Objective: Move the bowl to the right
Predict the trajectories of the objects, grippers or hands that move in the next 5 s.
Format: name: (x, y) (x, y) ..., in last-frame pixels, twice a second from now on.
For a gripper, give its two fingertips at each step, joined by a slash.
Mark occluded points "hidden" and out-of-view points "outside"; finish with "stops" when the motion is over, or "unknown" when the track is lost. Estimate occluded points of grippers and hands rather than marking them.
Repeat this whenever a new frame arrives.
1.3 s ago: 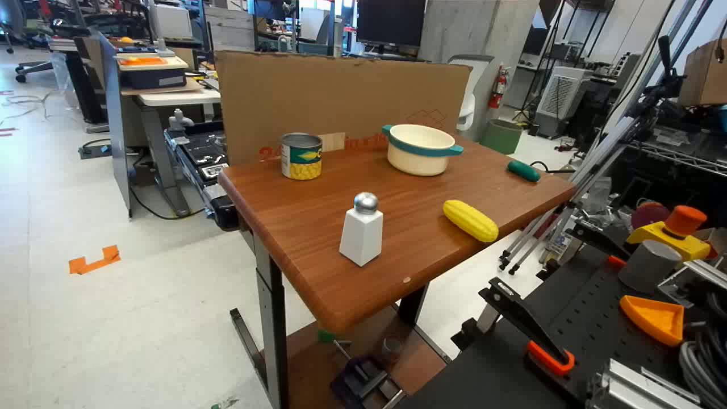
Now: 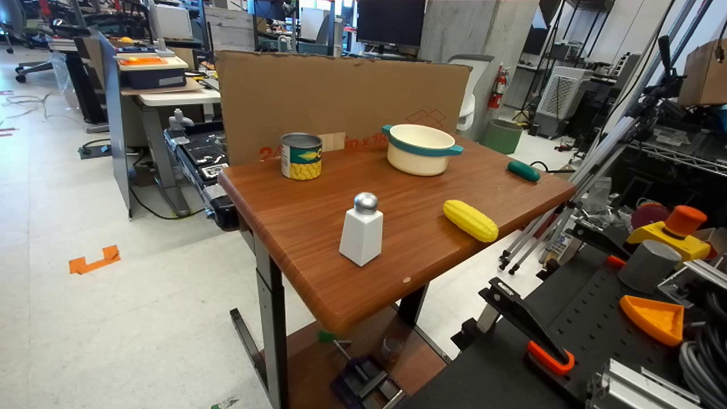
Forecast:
cream bowl with teal rim: (420, 150) (420, 150) (420, 150) (420, 150) (420, 150) (420, 150) (419, 150) (416, 149) (413, 149) (422, 143) (454, 124)
black robot gripper: outside outside outside outside outside (403, 90)/(458, 84) (394, 125)/(441, 116) (387, 133)/(419, 127) (380, 140)/(396, 137) (386, 139)/(392, 138) (421, 120)/(427, 119)

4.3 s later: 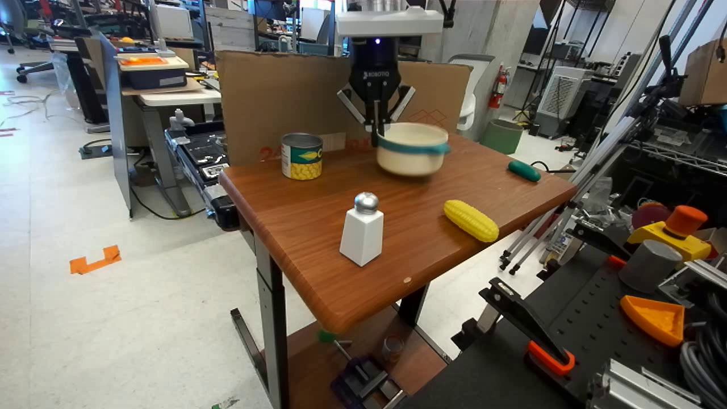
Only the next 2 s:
cream bowl with teal rim: (411, 149) (444, 130) (476, 112) (475, 122) (469, 136)
black robot gripper: (375, 145)/(381, 144) (409, 126)/(415, 126) (444, 107)/(450, 107) (445, 116)/(451, 116) (441, 130)/(446, 130)

